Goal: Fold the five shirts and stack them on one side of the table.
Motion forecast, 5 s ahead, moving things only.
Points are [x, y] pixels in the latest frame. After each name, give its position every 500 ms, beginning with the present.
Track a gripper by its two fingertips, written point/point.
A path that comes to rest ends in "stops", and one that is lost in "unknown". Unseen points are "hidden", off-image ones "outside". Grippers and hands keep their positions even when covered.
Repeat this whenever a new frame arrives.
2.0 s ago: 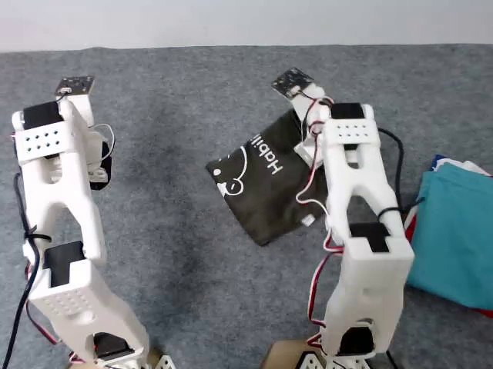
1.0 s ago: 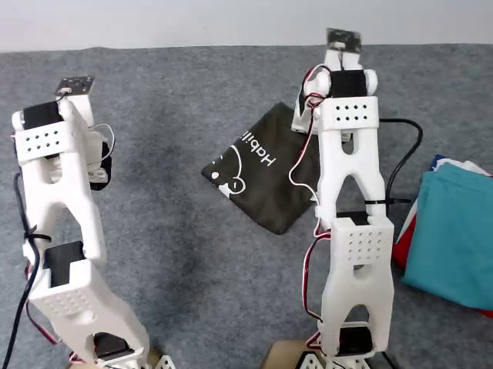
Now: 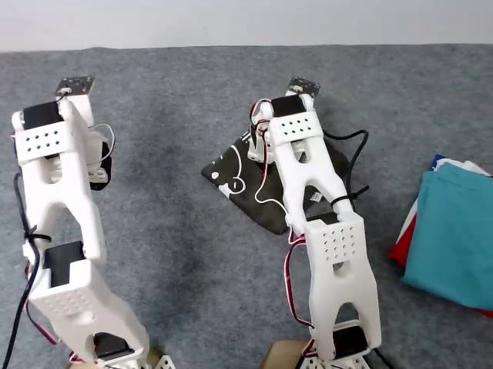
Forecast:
dark olive printed shirt: [277, 168] [279, 167] [284, 165] [297, 163] [356, 185] [415, 188] [463, 210] [465, 223] [467, 226] [469, 229] [470, 231]
left gripper: [99, 171]/[92, 171] [102, 175]/[96, 175] [102, 175]/[96, 175] [102, 175]/[96, 175] [104, 174]/[98, 174] [115, 171]/[109, 171] stops
right gripper: [260, 162]/[290, 171] [275, 169]/[287, 172] [292, 165]/[298, 167] [306, 158]/[312, 159] [359, 181]/[366, 182] [420, 202]/[427, 203] [467, 224]/[475, 225] [472, 232]/[481, 233] [451, 237]/[462, 240] [429, 243]/[443, 246] [420, 244]/[437, 248]

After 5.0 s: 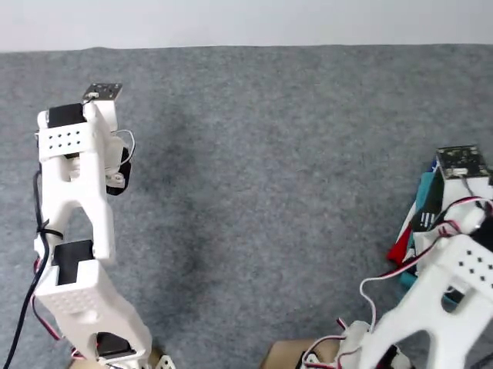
dark olive printed shirt: [470, 231] [468, 234] [468, 234] [468, 234] [466, 234] [461, 231] [458, 230] [458, 230] [461, 227] stops
left gripper: [116, 175]/[109, 174] [116, 175]/[110, 175] [122, 175]/[116, 174] [128, 175]/[122, 173] stops
right gripper: [420, 244]/[437, 248] [404, 250]/[421, 251] [411, 243]/[428, 245] [409, 247]/[425, 249] [419, 229]/[433, 230] [430, 209]/[444, 209] outside outside outside outside outside

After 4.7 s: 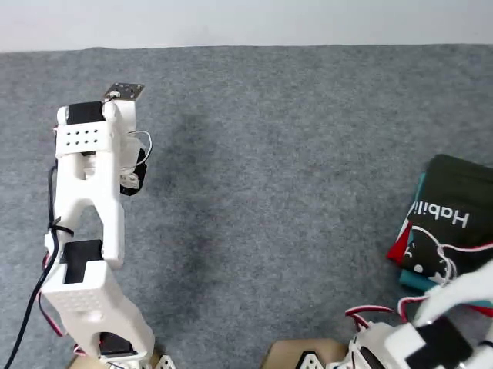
left gripper: [131, 175]/[125, 173] [131, 175]/[125, 173] [131, 175]/[125, 173] [130, 169]/[124, 167] [124, 183]/[118, 182] [122, 222]/[115, 220] [127, 235]/[120, 233] [133, 241]/[126, 240] [139, 248]/[132, 246] [139, 252]/[132, 250] [139, 255]/[132, 254]
right gripper: outside outside outside [456, 209]/[467, 209] [438, 204]/[449, 204] [406, 235]/[417, 236] [384, 246]/[394, 247] [365, 249]/[375, 250] [347, 252]/[355, 254] [345, 264]/[353, 266] [344, 273]/[351, 275]

